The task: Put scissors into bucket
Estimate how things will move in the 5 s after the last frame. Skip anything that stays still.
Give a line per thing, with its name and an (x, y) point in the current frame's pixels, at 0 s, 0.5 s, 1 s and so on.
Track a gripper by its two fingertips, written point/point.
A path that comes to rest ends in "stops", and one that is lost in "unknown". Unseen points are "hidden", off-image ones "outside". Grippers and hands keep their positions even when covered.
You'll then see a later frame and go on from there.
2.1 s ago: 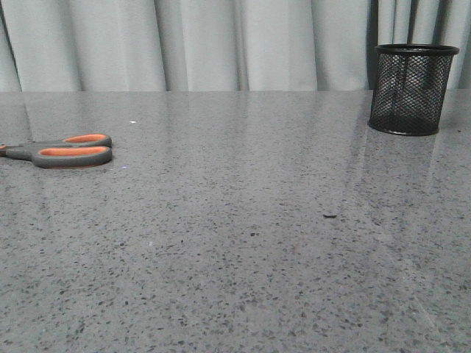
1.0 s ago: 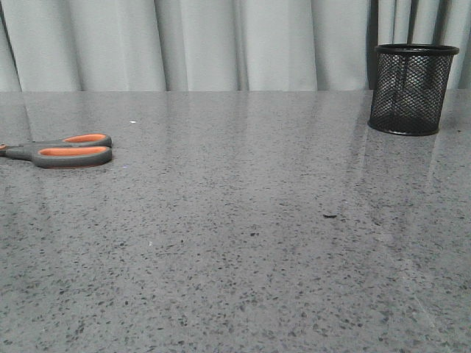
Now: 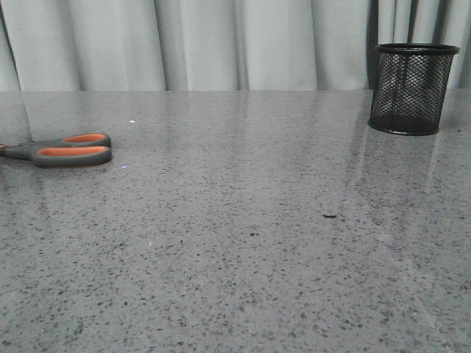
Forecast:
grey and orange scissors: (56, 152) (56, 152) (56, 152) (56, 152) (57, 151) (68, 140) (81, 91) hidden hidden hidden hidden
robot's left gripper: outside outside (13, 126)/outside (17, 131)/(1, 144) (20, 146)/(3, 159) (23, 150)/(15, 156) (38, 61)/(33, 67) outside outside outside outside

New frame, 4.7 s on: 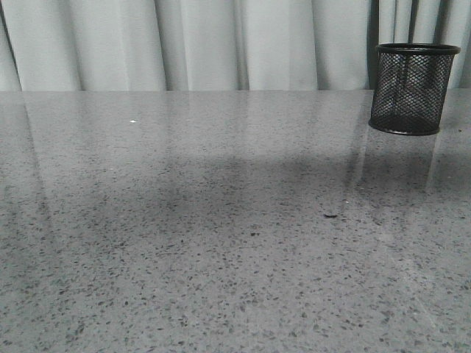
grey and orange scissors: hidden hidden hidden hidden hidden (447, 26) (447, 38) (439, 43) (440, 47) (440, 52) (440, 54)

